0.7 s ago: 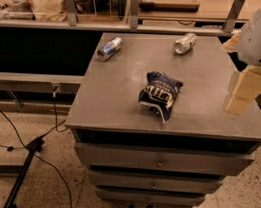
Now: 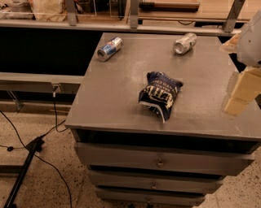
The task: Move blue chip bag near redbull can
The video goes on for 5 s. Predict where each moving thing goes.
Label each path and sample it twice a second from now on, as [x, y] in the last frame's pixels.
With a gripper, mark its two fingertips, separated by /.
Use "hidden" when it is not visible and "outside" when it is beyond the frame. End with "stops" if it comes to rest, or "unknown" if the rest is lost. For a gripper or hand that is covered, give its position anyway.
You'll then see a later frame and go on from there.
blue chip bag: [160, 94] [159, 94] [158, 94] [158, 100] [158, 102] [157, 95] [157, 88] [150, 68] [139, 52] [132, 46] [131, 45]
robot gripper with yellow fingers: [228, 116]/[220, 49] [190, 118]/[185, 62] [153, 120]/[150, 76] [151, 114]/[148, 87] [150, 108]/[148, 93] [149, 100]/[147, 86] [149, 91]/[146, 79] [144, 72]/[141, 61] [132, 57]/[130, 47] [123, 51]/[122, 42] [121, 49]/[121, 41]

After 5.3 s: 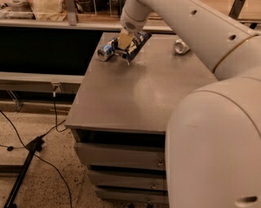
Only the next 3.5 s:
blue chip bag: [130, 46] [131, 47] [132, 50] [133, 50] stops
robot gripper with yellow fingers: [120, 48]/[121, 41] [121, 50]/[121, 43] [121, 54]/[122, 46] [121, 56]/[123, 44] [117, 64]/[124, 41] [129, 56]/[134, 33] [146, 45]/[150, 22] [159, 37]/[162, 15]

